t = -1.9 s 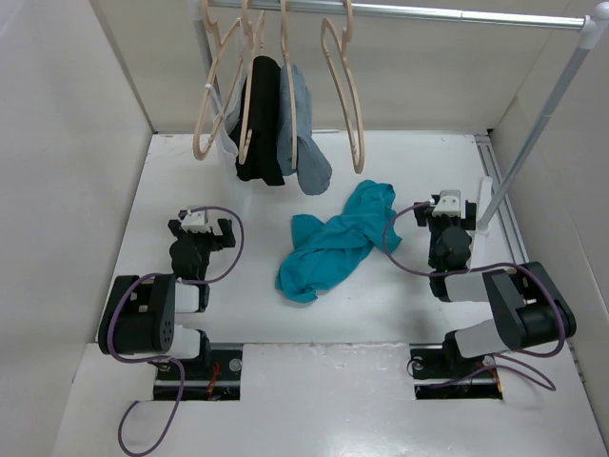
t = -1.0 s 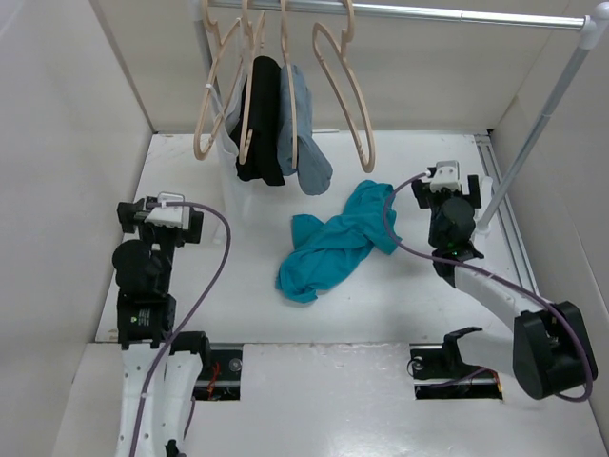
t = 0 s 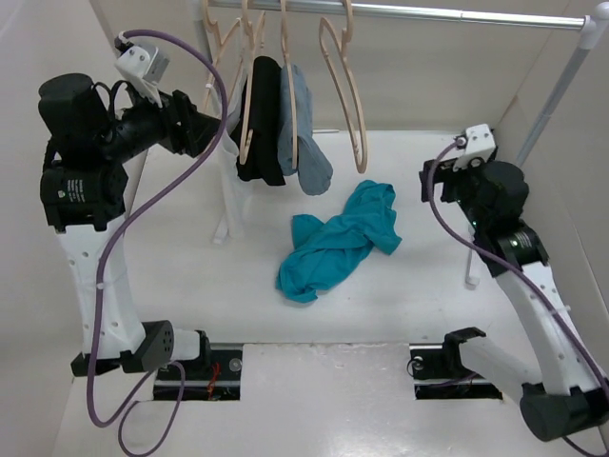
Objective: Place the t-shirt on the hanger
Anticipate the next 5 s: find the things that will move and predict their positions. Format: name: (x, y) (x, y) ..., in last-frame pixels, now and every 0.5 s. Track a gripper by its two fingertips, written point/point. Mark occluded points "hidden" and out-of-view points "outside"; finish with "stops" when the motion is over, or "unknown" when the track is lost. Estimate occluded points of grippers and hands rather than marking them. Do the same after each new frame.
beige plastic hanger: (345, 88) (344, 88) (343, 88) (369, 83) (377, 82) (378, 85) (378, 125) (385, 194) (390, 220) (388, 237) (393, 241)
robot's left gripper: (198, 106)/(222, 120) (175, 117)/(211, 132) (175, 122)/(210, 133) (174, 128)/(209, 138) (173, 132)/(210, 142) (177, 135)/(215, 146) (213, 149)/(246, 173) (223, 245)/(235, 283) (264, 264)/(264, 287) (337, 210)/(340, 240) (364, 191)/(365, 220)
robot's right gripper: (422, 170)/(459, 161) (427, 111)/(475, 85) (335, 84)/(381, 64) (338, 87)/(378, 74) (347, 94)/(366, 88) (357, 92)/(375, 83) (352, 142)/(364, 127) (373, 219)/(381, 205) (380, 247)/(388, 239) (381, 254)/(385, 245) (382, 258)/(386, 248)

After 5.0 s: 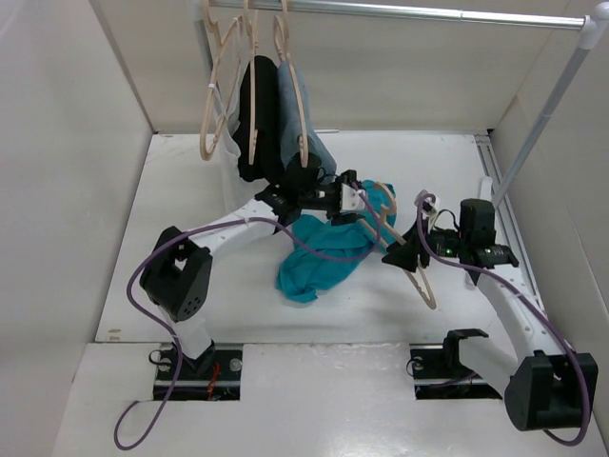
beige plastic hanger: (393, 242) (394, 236) (391, 232) (381, 225) (381, 227) (389, 227) (421, 230) (427, 229) (428, 241) (429, 258) (432, 263)
teal t-shirt: (337, 243) (337, 243) (337, 243) (337, 243) (337, 243) (337, 243) (338, 242) (336, 243) (305, 264) (298, 269) (300, 269)
robot's left gripper: (366, 192)/(365, 216) (372, 188)/(365, 223) (375, 217)/(374, 220) (369, 213)/(368, 216) (366, 222)/(365, 225) (373, 211)/(367, 232) (376, 214)/(377, 249) (332, 230)/(334, 251) (291, 262)/(284, 279) (367, 218)/(369, 238) (364, 214)/(369, 227)
robot's right gripper: (382, 258)/(386, 248) (383, 252)/(386, 242) (381, 249)/(384, 239) (376, 227)/(394, 204) (367, 220)/(374, 206) (373, 217)/(380, 207) (402, 212)/(413, 207) (411, 206)/(422, 202) (408, 221)/(419, 215) (406, 237)/(416, 231) (411, 241)/(421, 235)

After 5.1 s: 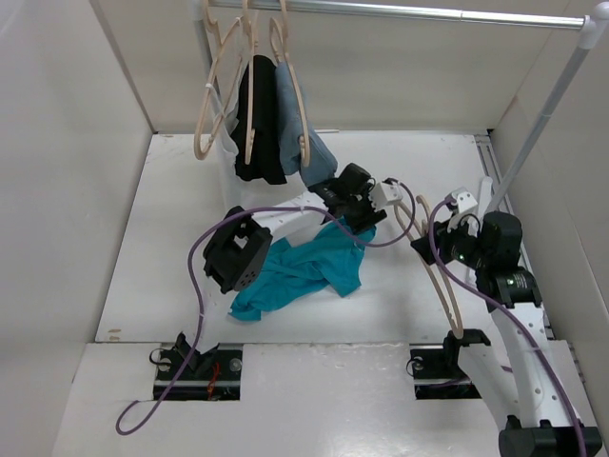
beige plastic hanger: (433, 264) (433, 270) (426, 276) (417, 278) (408, 267) (395, 245) (383, 230) (378, 235) (377, 230) (373, 212) (371, 196)
teal t-shirt: (301, 269) (301, 269) (300, 268) (299, 266) (301, 263) (310, 256) (317, 247) stops
robot's left gripper: (363, 214)/(369, 228) (362, 225)/(363, 227) (356, 216)/(357, 217) (359, 213)/(360, 214) (365, 212)/(366, 213) (369, 205)/(370, 206) (352, 215)/(354, 230) (352, 173)/(347, 216) (365, 208)/(360, 221) (355, 209)/(354, 212) (347, 205)/(348, 207)
robot's right gripper: (411, 241)/(422, 236) (411, 244)/(422, 238) (401, 259)/(409, 252) (395, 259)/(401, 253) (391, 247)/(398, 241) (378, 225)/(385, 221) (368, 209)/(376, 202) (365, 222)/(372, 212) (361, 227)/(368, 216) (371, 211)/(388, 194) (397, 213)/(415, 211)

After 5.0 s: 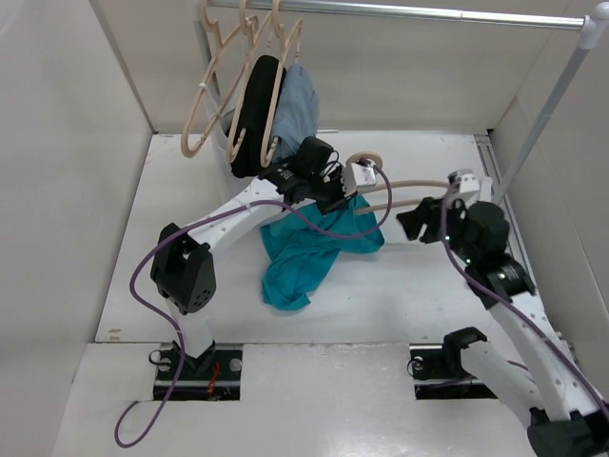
beige plastic hanger: (371, 195) (371, 193) (369, 188) (345, 207) (353, 212) (364, 220) (368, 214) (367, 213) (369, 222) (366, 220) (370, 225)
teal t-shirt: (316, 243) (318, 244) (318, 245) (333, 248) (351, 248) (360, 250) (367, 248) (368, 248) (374, 256) stops
robot's left gripper: (347, 205)/(348, 207) (351, 207)/(352, 209) (349, 203)/(350, 205) (318, 220)/(318, 223) (321, 214)/(321, 217) (335, 222)/(334, 225) (346, 216)/(346, 218) (343, 215)/(343, 218) (343, 217)/(342, 220) (342, 218)/(341, 221) (346, 214)/(345, 218)
robot's right gripper: (397, 214)/(414, 211) (374, 230)/(394, 234) (376, 240)/(376, 240) (420, 224)/(420, 224) (435, 208)/(435, 208) (386, 209)/(401, 198) (392, 205)/(402, 189) (386, 217)/(395, 202) (379, 225)/(383, 213) (375, 221)/(379, 211) (380, 223)/(381, 222)

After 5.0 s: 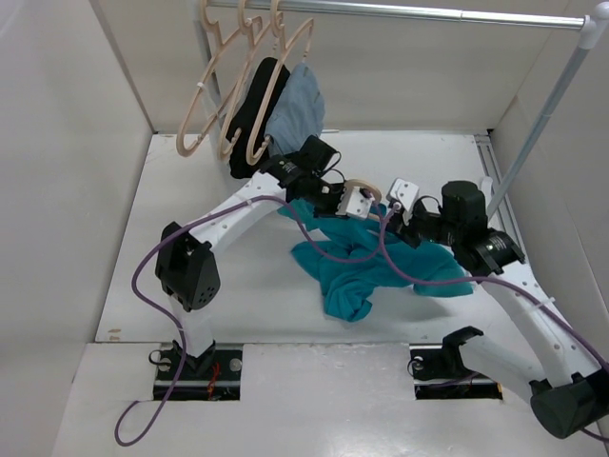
beige plastic hanger: (370, 225) (374, 224) (386, 223) (407, 200) (445, 156) (494, 82) (514, 74) (526, 76) (520, 79) (511, 81) (509, 84)
teal t-shirt: (372, 258) (375, 257) (384, 258) (395, 240) (425, 210) (469, 153) (479, 146) (479, 145) (478, 144) (479, 146) (485, 150)
robot's left gripper: (348, 213)/(347, 218) (351, 199)/(348, 210) (333, 179)/(333, 197) (345, 143)/(355, 180) (351, 120)/(370, 153) (335, 143)/(356, 174) (326, 150)/(348, 182) (322, 157)/(344, 190) (320, 155)/(342, 188) (320, 158)/(341, 191) (313, 170)/(336, 201)
robot's right gripper: (382, 224)/(382, 223) (388, 223)/(389, 221) (397, 226)/(398, 225) (417, 198)/(418, 197) (469, 158)/(471, 157) (502, 101)/(504, 100) (524, 93)/(526, 93) (511, 89)/(513, 89) (507, 90)/(509, 91) (492, 118)/(543, 115) (492, 164)/(549, 150)

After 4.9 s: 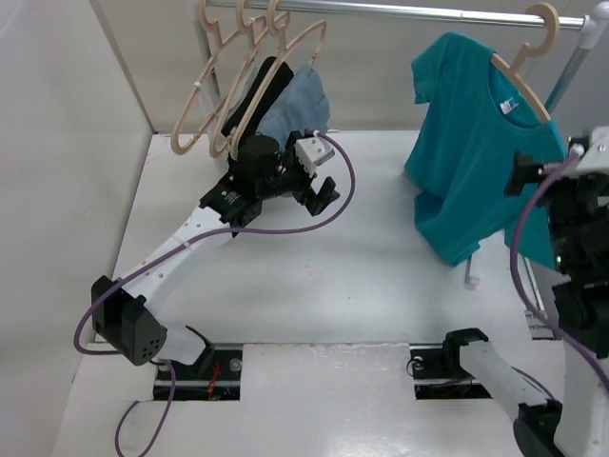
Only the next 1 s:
robot's left gripper: (317, 162)/(339, 194) (283, 202)/(310, 225) (264, 223)/(293, 243)
robot's right gripper: (517, 145)/(580, 139) (398, 269)/(426, 258) (391, 264)/(419, 257)

